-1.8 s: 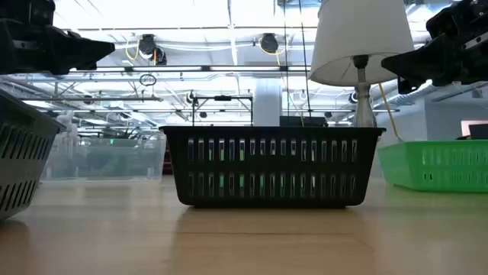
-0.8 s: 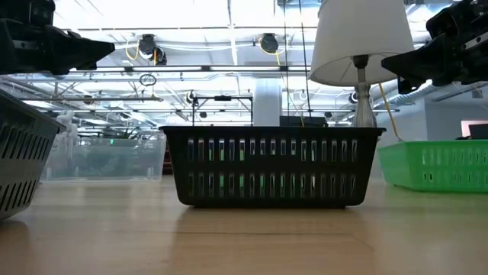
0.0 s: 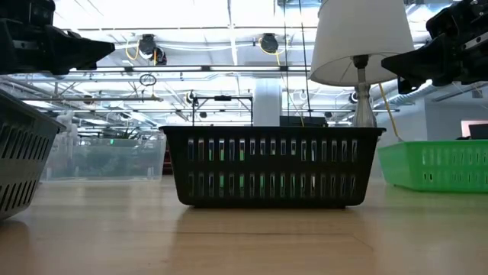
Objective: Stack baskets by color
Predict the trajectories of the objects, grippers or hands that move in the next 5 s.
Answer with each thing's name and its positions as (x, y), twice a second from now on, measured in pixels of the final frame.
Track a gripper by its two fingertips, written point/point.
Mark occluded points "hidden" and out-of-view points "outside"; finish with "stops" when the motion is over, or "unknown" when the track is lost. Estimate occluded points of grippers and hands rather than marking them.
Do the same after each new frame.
robot's left gripper: (113, 47)/(110, 46) (113, 47)/(110, 46) (113, 47)/(111, 46) (113, 47)/(110, 46) (113, 47)/(111, 46) (113, 47)/(110, 46) (113, 46)/(110, 46) (113, 46)/(110, 46) (109, 20)/(107, 18) outside outside
robot's right gripper: (383, 62)/(383, 62) (383, 63)/(383, 63) (383, 62)/(383, 62) (383, 52)/(383, 52) (382, 22)/(382, 22) outside outside outside outside outside outside

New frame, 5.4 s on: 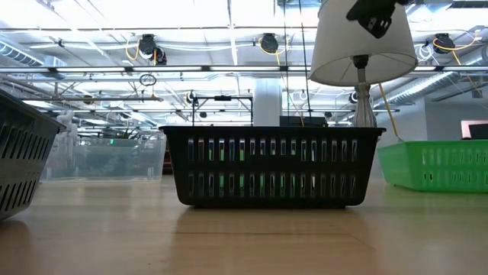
green slotted plastic basket: (444, 166) (444, 166) (444, 166) (444, 166) (440, 160) (425, 148) (386, 93) (357, 68) (348, 64) (342, 62) (325, 61)
robot's left gripper: outside (187, 15)/(185, 13) (192, 34)/(190, 32) (198, 36)/(196, 33) (198, 35)/(196, 33) (201, 31)/(199, 29) (220, 14)/(218, 12) (273, 2)/outside (320, 36)/(315, 36) (320, 49)/(317, 51) (313, 57)/(313, 57)
robot's right gripper: (346, 14)/(346, 14) (371, 55)/(371, 55) (425, 95)/(411, 104) (441, 139)/(423, 139) (450, 143)/(448, 144) (435, 123)/(433, 123) (411, 54)/(410, 54) (400, 42)/(399, 42) (394, 41)/(393, 41) (394, 38)/(392, 38) (373, 16)/(359, 13)

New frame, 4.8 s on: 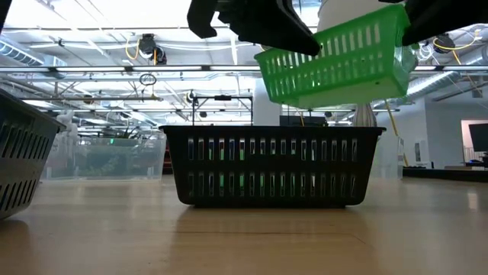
green slotted plastic basket: (336, 60) (309, 63) (269, 65) (264, 66) (262, 90) (261, 111) (262, 123) (260, 138) (258, 146) (258, 155) (258, 162)
robot's left gripper: (317, 51)/(316, 52) (298, 51)/(298, 52) (262, 55)/(262, 55) (264, 54)/(264, 54) (259, 63)/(259, 63) (260, 101)/(260, 101) (262, 113)/(262, 114) (258, 117)/(258, 118) (252, 132)/(252, 132) (252, 136)/(252, 136) (252, 136)/(254, 137)
robot's right gripper: (392, 31)/(384, 30) outside outside outside outside stops

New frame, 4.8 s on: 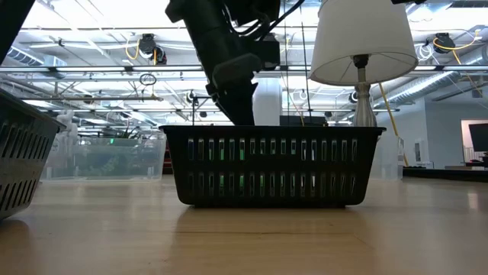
clear plastic bin: (102, 159) (102, 159) (102, 159) (102, 159) (102, 159) (102, 159) (102, 159) (104, 155) (118, 128) (151, 89) (190, 66)
robot's left gripper: (252, 136)/(254, 137) (257, 131)/(260, 131) (246, 91)/(248, 89) (168, 83)/(166, 82) (96, 116)/(92, 117) (75, 142)/(67, 146) (71, 154)/(68, 156) (71, 166)/(71, 166) (85, 135)/(85, 135) (127, 89)/(127, 89) (163, 72)/(163, 72)

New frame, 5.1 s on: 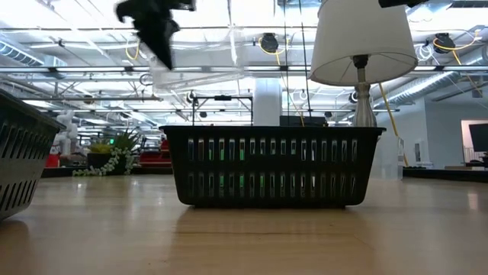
clear plastic bin: (198, 61) (231, 60) (246, 73) (252, 97) (253, 112) (253, 119) (249, 131) (250, 134) (249, 149) (247, 152) (246, 154)
robot's left gripper: (173, 69)/(173, 69) (210, 73)/(210, 73) (224, 86)/(224, 86) (232, 106)/(232, 106) (231, 118)/(231, 118) (230, 123)/(230, 123) (227, 131)/(227, 131) (232, 130)/(232, 130) (233, 129)/(232, 130) (228, 130)/(226, 131) (217, 139)/(215, 141)
robot's right gripper: outside outside outside outside/(382, 0) outside/(383, 7) stops

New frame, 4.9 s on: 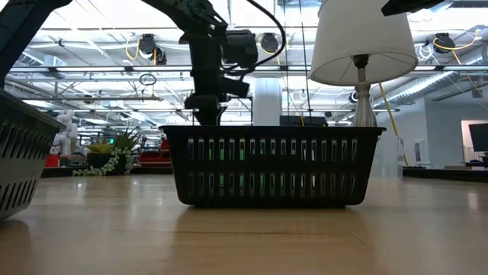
black slotted plastic basket: hidden hidden hidden hidden hidden hidden hidden (462, 47) (359, 32) (301, 27) (275, 29)
robot's left gripper: (216, 139)/(214, 142) (219, 138)/(217, 141) (231, 83)/(232, 82) (212, 65)/(211, 63) (210, 59)/(210, 57) (212, 56)/(211, 55) (206, 62)/(205, 61) (196, 71)/(194, 70) (164, 87)/(163, 89) (149, 90)/(149, 93) (149, 89)/(149, 92)
robot's right gripper: outside/(382, 5) outside/(382, 5) outside/(384, 6) outside/(463, 13) outside outside outside outside outside outside outside

